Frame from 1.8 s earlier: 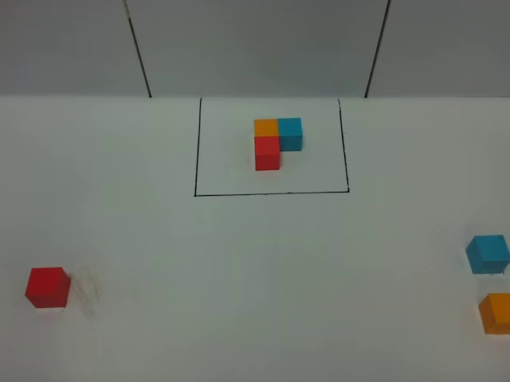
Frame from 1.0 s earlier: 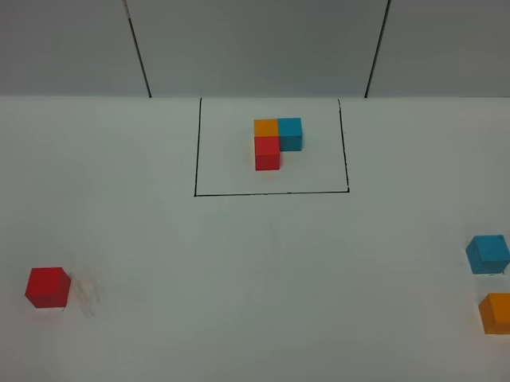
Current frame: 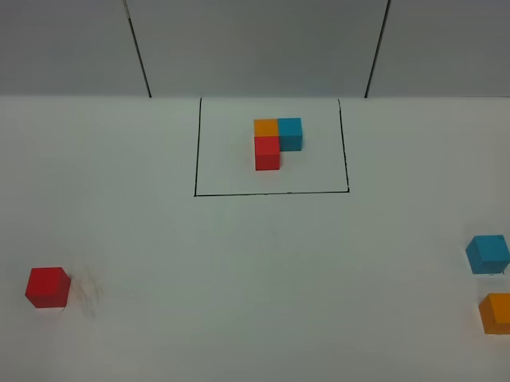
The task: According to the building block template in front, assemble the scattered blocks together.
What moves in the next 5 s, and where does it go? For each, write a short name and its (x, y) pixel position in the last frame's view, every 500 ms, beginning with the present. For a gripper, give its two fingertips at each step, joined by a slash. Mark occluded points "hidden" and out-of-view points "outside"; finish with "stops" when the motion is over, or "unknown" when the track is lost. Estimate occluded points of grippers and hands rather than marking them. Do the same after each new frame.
red cube: (48, 287) (48, 287) (48, 287) (48, 287) (48, 287) (48, 287) (48, 287) (48, 287) (46, 287) (40, 292) (16, 268)
left gripper: outside outside outside outside (0, 285)/(25, 282) (6, 287)/(39, 285) (17, 291)/(61, 289) (23, 292)/(71, 290) (26, 290)/(66, 289) (23, 294)/(59, 292) (5, 270)/(34, 267)

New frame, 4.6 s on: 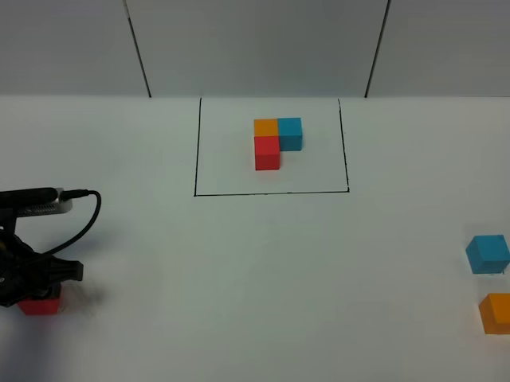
red cube: (39, 294) (10, 262) (53, 250) (71, 249) (112, 247) (189, 243) (201, 249) (196, 257) (202, 257) (212, 254) (222, 251)
left gripper: (22, 295)/(57, 294) (1, 263)/(28, 260) (33, 251)/(70, 251) (52, 250)/(89, 251) (92, 246)/(129, 249) (171, 243)/(205, 247) (183, 249)/(218, 252) (178, 257)/(213, 258) (185, 256)/(219, 258) (195, 254)/(228, 256) (206, 252)/(238, 254)

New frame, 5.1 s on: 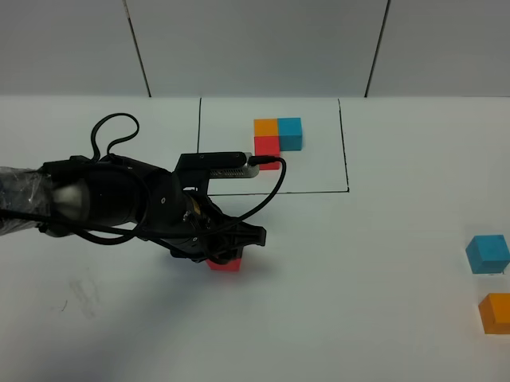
left gripper: (208, 251)/(240, 253) (211, 254)/(243, 256) (214, 257)/(246, 259) (214, 258)/(247, 261) (213, 258)/(247, 262) (210, 257)/(248, 263) (208, 254)/(250, 261) (205, 251)/(252, 259) (206, 238)/(255, 247) (210, 213)/(258, 223) (202, 170)/(243, 182)

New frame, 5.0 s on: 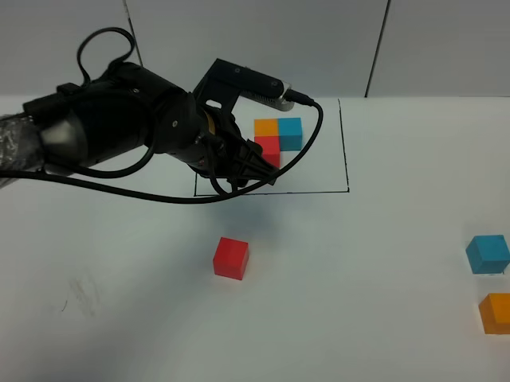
left gripper: (204, 172)/(245, 184) (171, 154)/(214, 163) (61, 151)/(107, 156) outside outside outside outside outside outside outside outside

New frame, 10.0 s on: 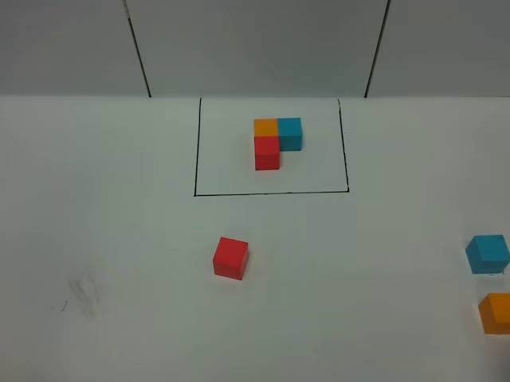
orange cube: (498, 314) (498, 314) (498, 314) hidden hidden hidden hidden hidden (493, 294) (495, 252) (457, 200)
right gripper: outside (500, 323)/(508, 317) (481, 327)/(508, 320) (469, 325)/(508, 317) (473, 326)/(508, 318) (476, 325)/(508, 317) (479, 325)/(508, 317) (478, 321)/(508, 314) (478, 302)/(508, 295) (479, 260)/(508, 251) (444, 214)/(476, 199)

